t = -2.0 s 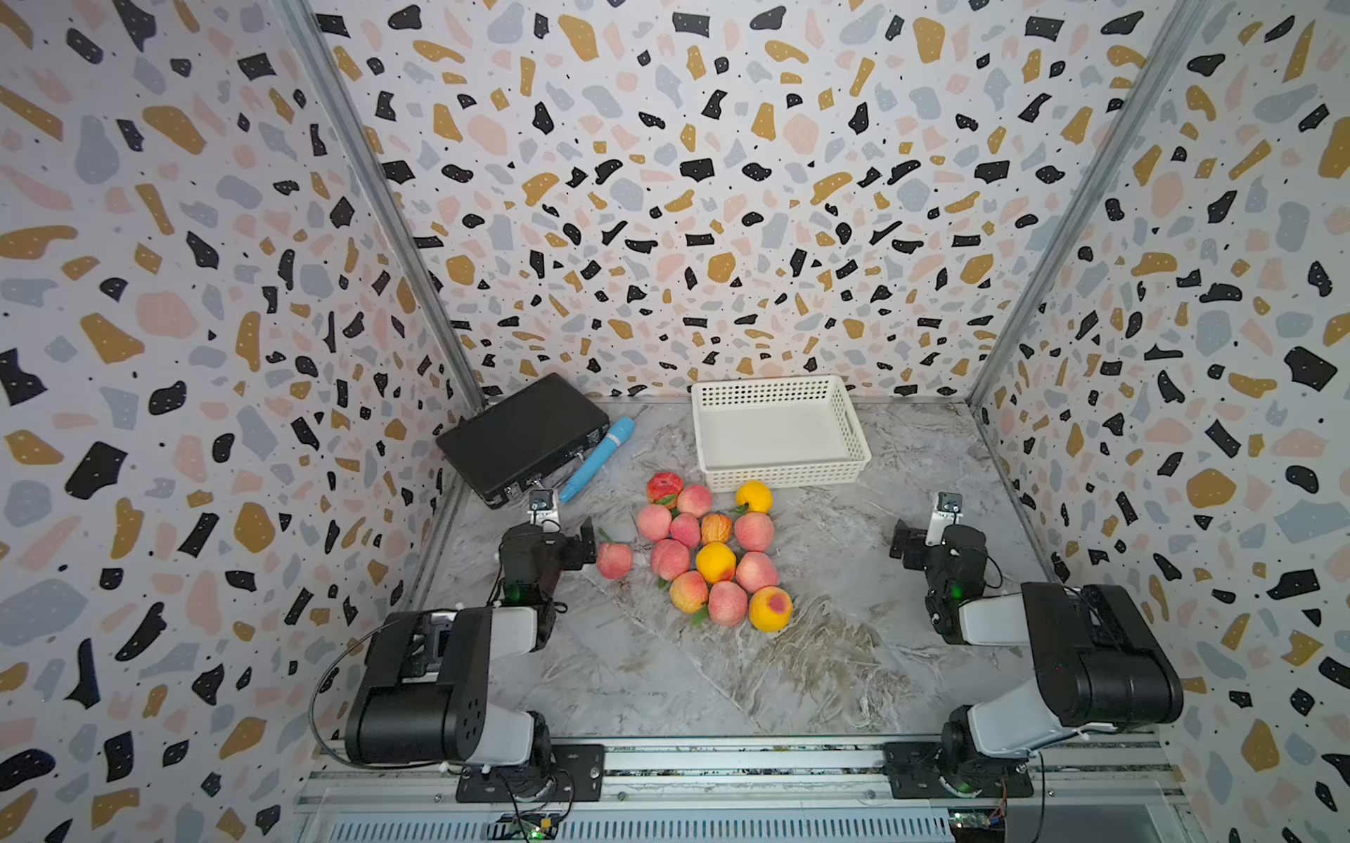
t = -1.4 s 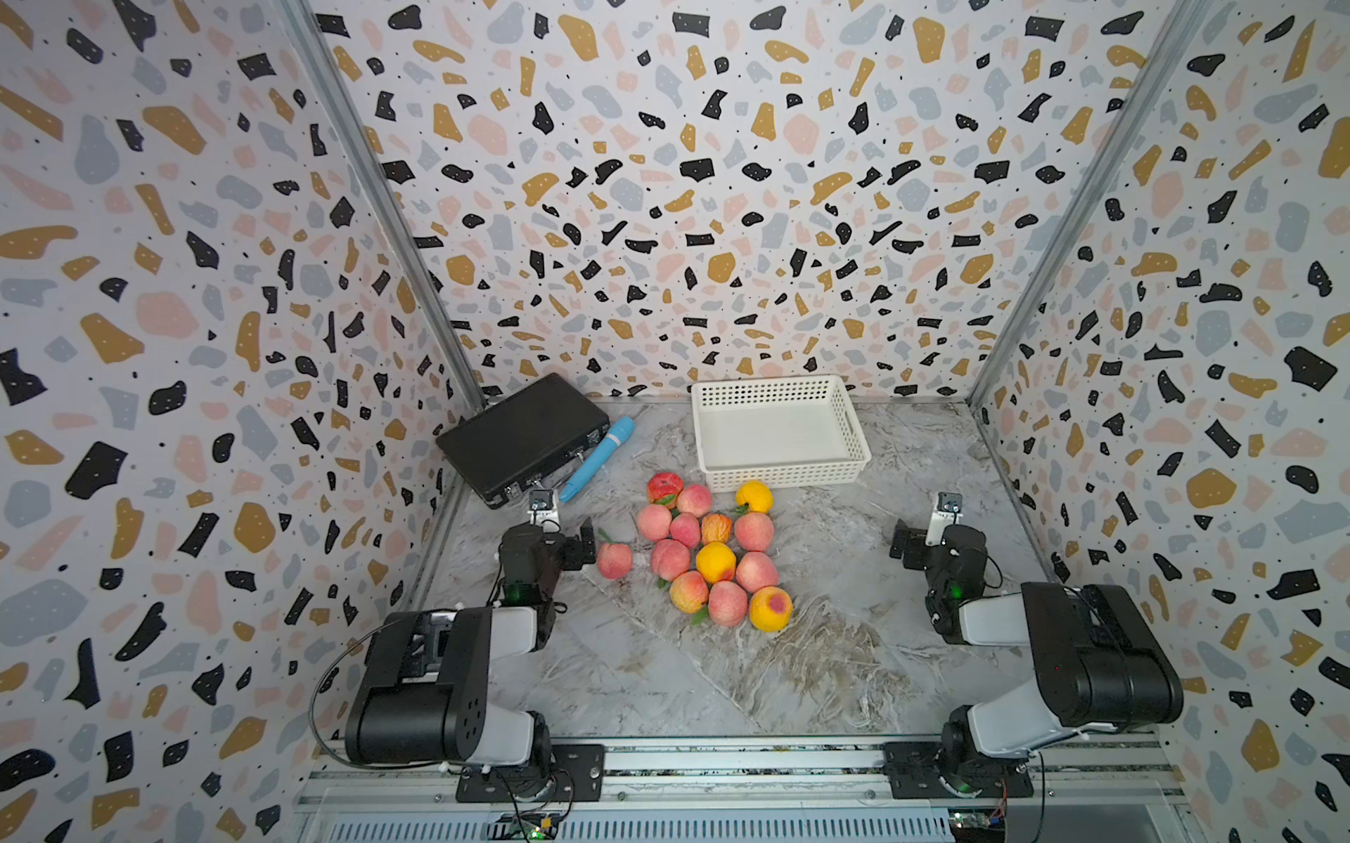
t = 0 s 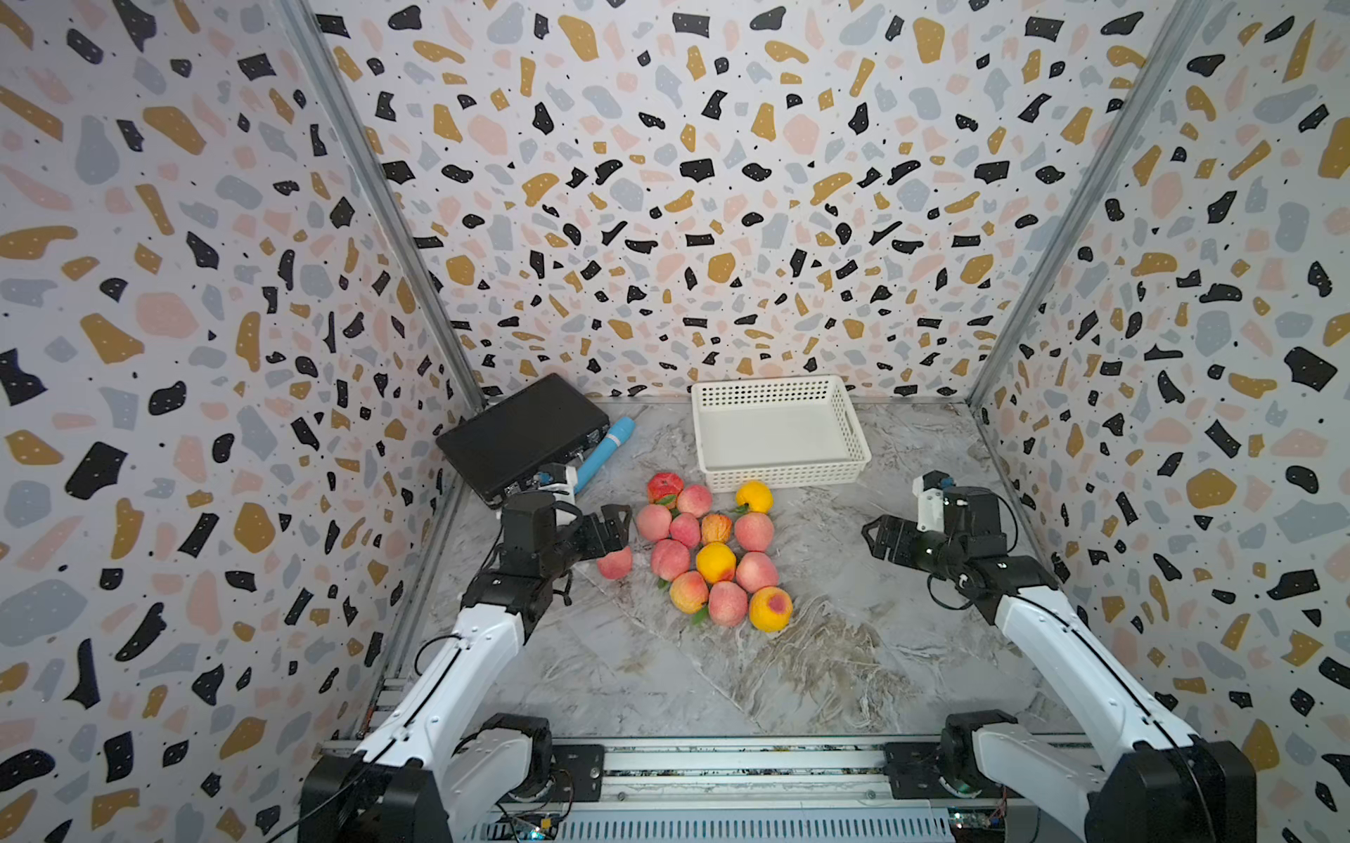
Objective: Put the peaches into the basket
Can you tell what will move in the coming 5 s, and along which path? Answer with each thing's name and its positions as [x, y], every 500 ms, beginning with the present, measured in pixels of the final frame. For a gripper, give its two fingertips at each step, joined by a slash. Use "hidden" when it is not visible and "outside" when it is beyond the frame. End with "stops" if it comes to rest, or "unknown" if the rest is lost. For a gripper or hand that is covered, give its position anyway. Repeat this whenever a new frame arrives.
yellow peach with red blush: [772, 609] [772, 609] [772, 609] [786, 576] [810, 521] [818, 492] [822, 469] [827, 447] stops
robot's left gripper: [581, 520]/[626, 509] [619, 546]/[661, 543] [620, 549]/[663, 547] [620, 549]/[663, 546] [619, 552]/[662, 549] [619, 553]/[662, 550] [616, 560]/[660, 555] [606, 560]/[653, 554] [593, 565]/[643, 557] stops
robot's right gripper: [864, 530]/[904, 541] [793, 601]/[831, 601] [760, 606]/[798, 603] [767, 606]/[797, 603] [793, 538]/[825, 534] [820, 438]/[851, 438] [819, 441]/[847, 441] [812, 445]/[845, 445] [820, 429]/[864, 430] [840, 514]/[884, 517] [839, 511]/[880, 515]

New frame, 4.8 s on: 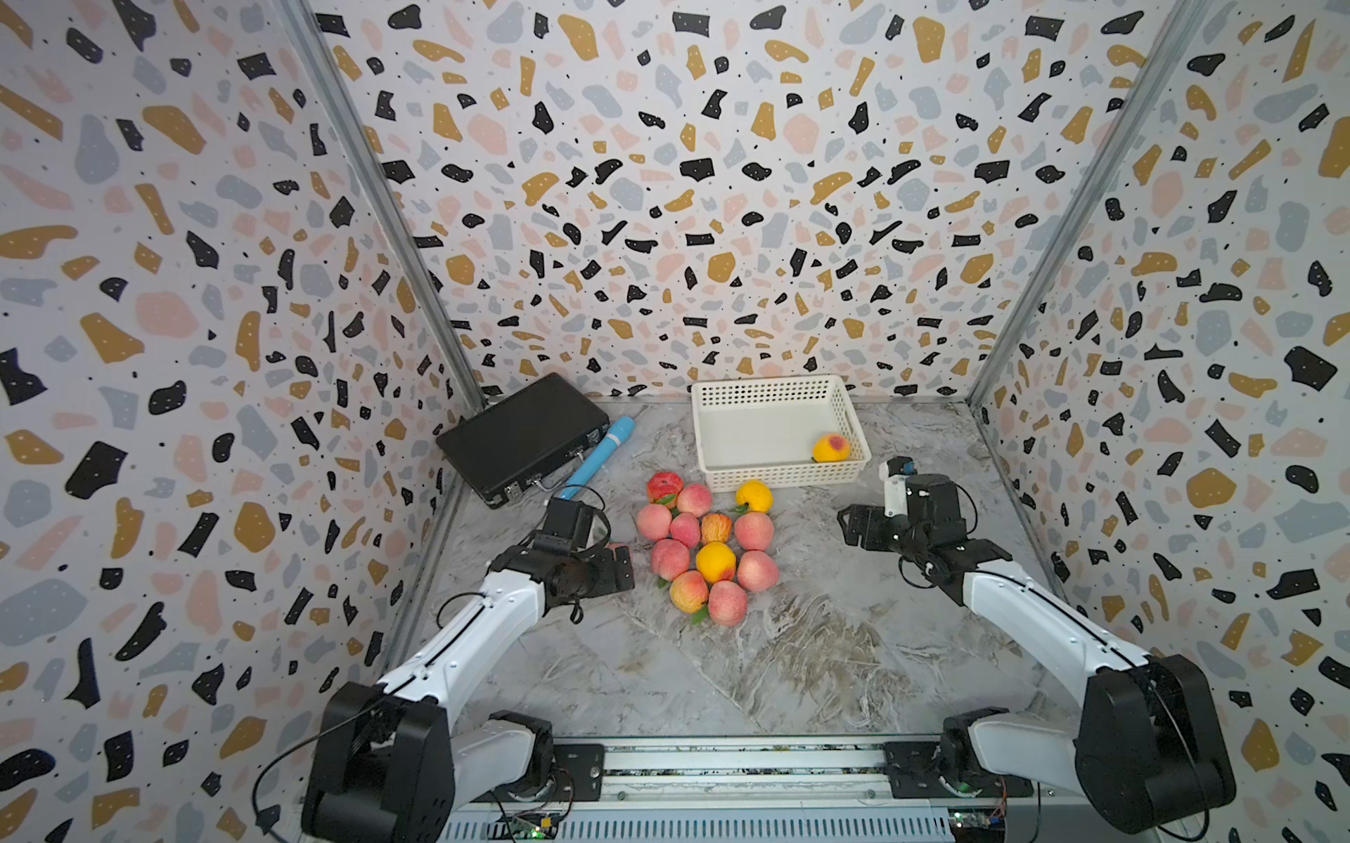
small pink peach: hidden [614, 561] [611, 547] [610, 540] hidden hidden hidden hidden [719, 464] stops
robot's left gripper: [579, 585]/[631, 572] [589, 558]/[634, 547] [599, 558]/[625, 552] [610, 502]/[637, 499] [667, 447]/[696, 450] [712, 433]/[739, 440] [712, 440]/[741, 450] [708, 446]/[746, 459] [702, 422]/[749, 437] [642, 457]/[694, 467] [592, 495]/[641, 489]
robot's right gripper: [839, 516]/[881, 519] [839, 511]/[880, 514] [839, 510]/[880, 514] [838, 518]/[877, 524] [837, 526]/[873, 535] [838, 519]/[873, 528] [837, 520]/[872, 529] [836, 522]/[871, 531] [834, 524]/[870, 533] [818, 528]/[855, 535] [759, 553]/[797, 551]

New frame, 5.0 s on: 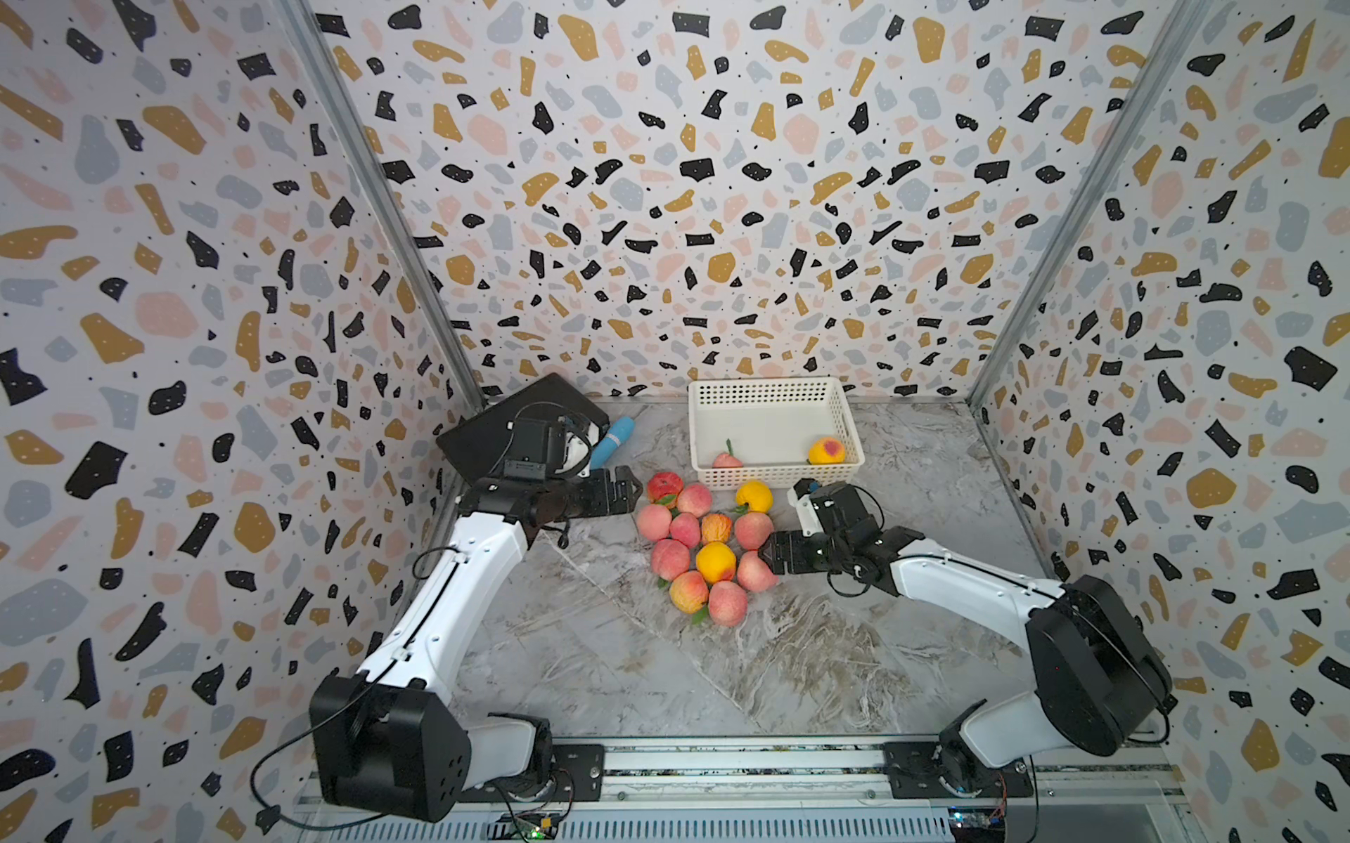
pink peach: [755, 571] [758, 569] [761, 566] [774, 560] [787, 522] hidden hidden hidden [797, 453] stops
robot's right gripper: [759, 553]/[797, 551] [741, 568]/[779, 565] [745, 570]/[777, 567] [763, 561]/[796, 557] [774, 521]/[809, 514] [782, 473]/[816, 467] [780, 442]/[811, 436] [784, 454]/[813, 447] [780, 455]/[817, 447] [784, 440]/[829, 431] [813, 479]/[861, 475]

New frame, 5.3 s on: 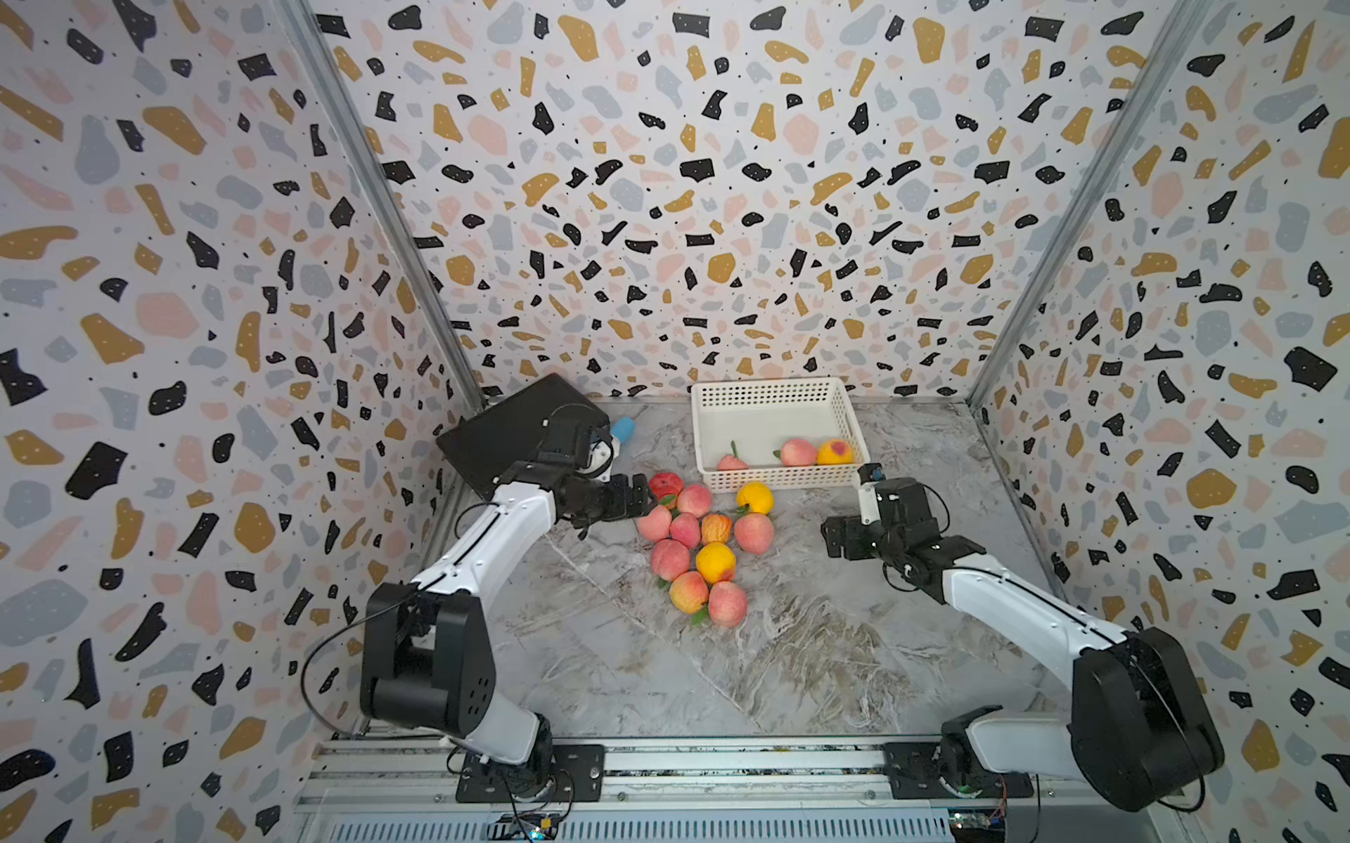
red peach: [664, 489] [664, 489] [664, 489] [661, 487] [675, 447] [719, 419] [719, 436] stops
robot's left gripper: [612, 511]/[656, 502] [633, 483]/[676, 474] [643, 483]/[684, 476] [649, 485]/[679, 481] [667, 436]/[698, 436] [714, 404]/[745, 411] [718, 420]/[748, 431] [715, 424]/[750, 438] [715, 425]/[751, 439] [712, 416]/[750, 429] [692, 428]/[734, 441]

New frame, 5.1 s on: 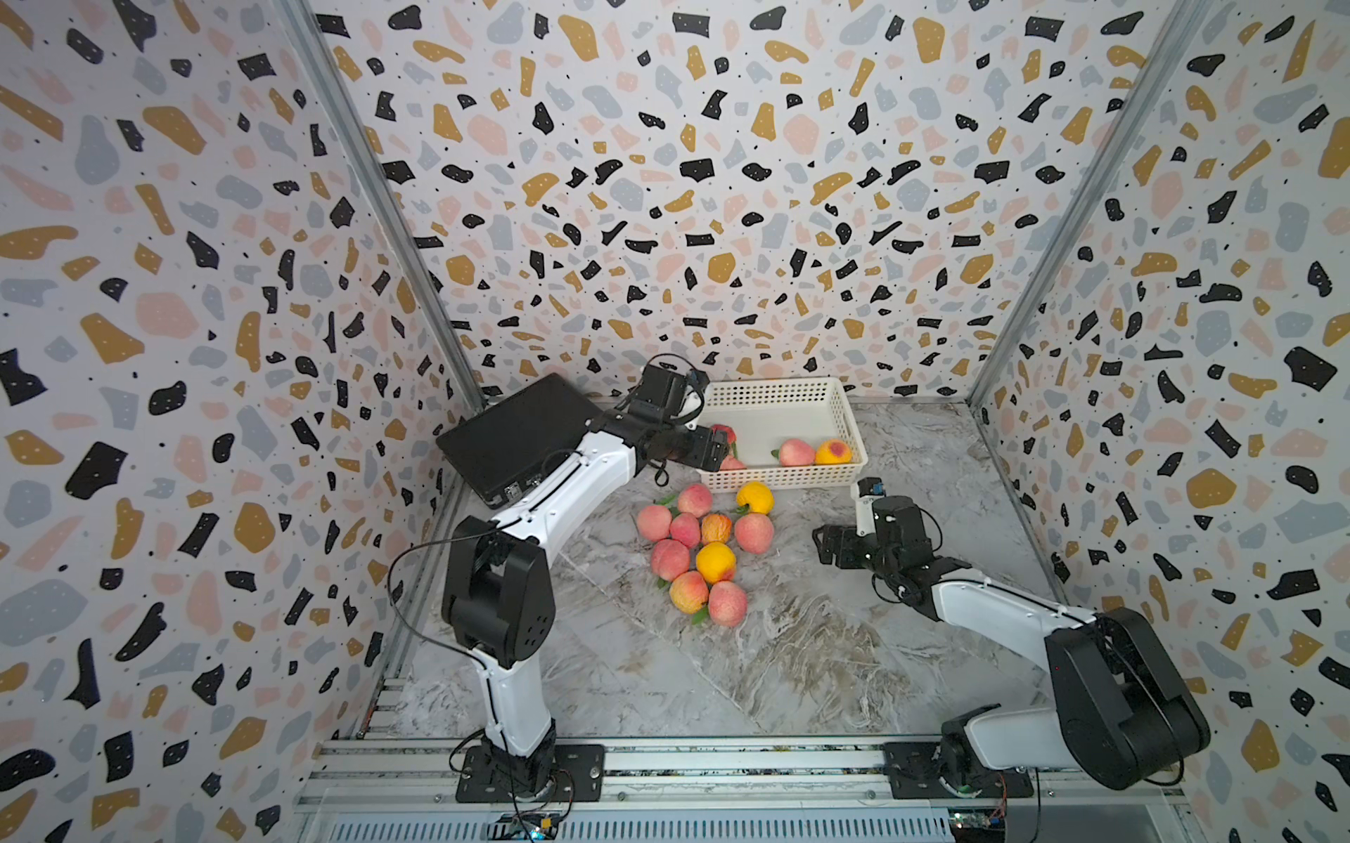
pink peach: [753, 531] [753, 531] [753, 531] [755, 532] [759, 533] [768, 516] [778, 491] hidden hidden hidden hidden
robot's left gripper: [685, 439]/[728, 451] [631, 505]/[679, 510] [606, 507]/[654, 506] stops
robot's right gripper: [814, 533]/[856, 534] [795, 528]/[836, 528] [751, 526]/[793, 525] [741, 523]/[783, 522] [744, 532]/[777, 530] [755, 525]/[788, 522] [775, 447]/[809, 441] [797, 425]/[828, 420] [804, 433]/[835, 429] stops

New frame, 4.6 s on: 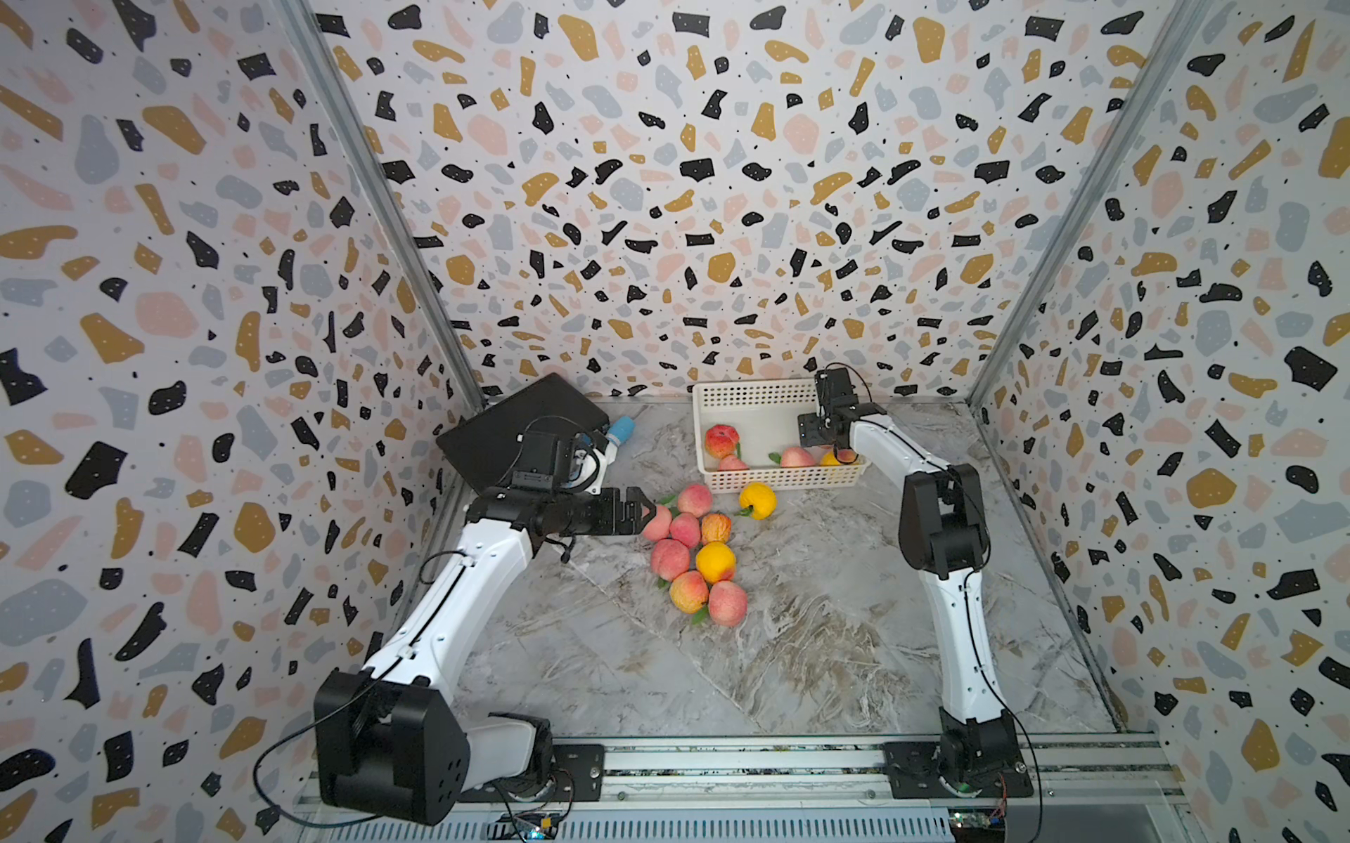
pink peach: [654, 521] [654, 521] [654, 521] [654, 521] [654, 521] [654, 521] [654, 521] [656, 515] [676, 457] [711, 428] [717, 410]
robot's left gripper: [607, 514]/[653, 511] [608, 514]/[654, 512] [607, 517]/[654, 514] [613, 524]/[658, 518] [628, 515]/[671, 507] [635, 516]/[673, 510] [642, 512]/[668, 508] [647, 506]/[670, 503] [665, 445]/[688, 444] [704, 413]/[725, 415] [718, 390]/[737, 396]
robot's right gripper: [805, 430]/[841, 426] [804, 426]/[845, 423] [819, 396]/[869, 395] [836, 484]/[881, 489] [839, 538]/[877, 544] [835, 533]/[871, 539] stops

